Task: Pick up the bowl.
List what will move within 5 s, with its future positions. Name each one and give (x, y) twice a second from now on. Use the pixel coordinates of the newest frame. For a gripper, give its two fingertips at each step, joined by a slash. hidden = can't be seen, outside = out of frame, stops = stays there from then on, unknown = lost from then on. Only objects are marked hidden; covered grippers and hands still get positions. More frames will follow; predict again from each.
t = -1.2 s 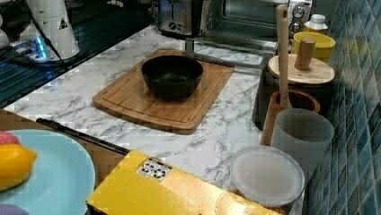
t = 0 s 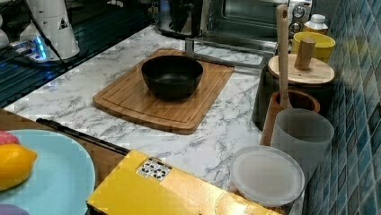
black bowl: (172, 77) (172, 77) (172, 77) (172, 77) (172, 77) (172, 77) (172, 76) (171, 73) (170, 67) (173, 59) (194, 42)
robot gripper: (168, 28)/(183, 27) (144, 49)/(162, 48) (138, 55)/(158, 52) (136, 66)/(156, 62) (138, 82)/(156, 75) (138, 88)/(154, 81) (143, 91)/(151, 86) (145, 87)/(150, 83) (144, 79)/(149, 75) (147, 69)/(152, 65) (166, 48)/(170, 45)

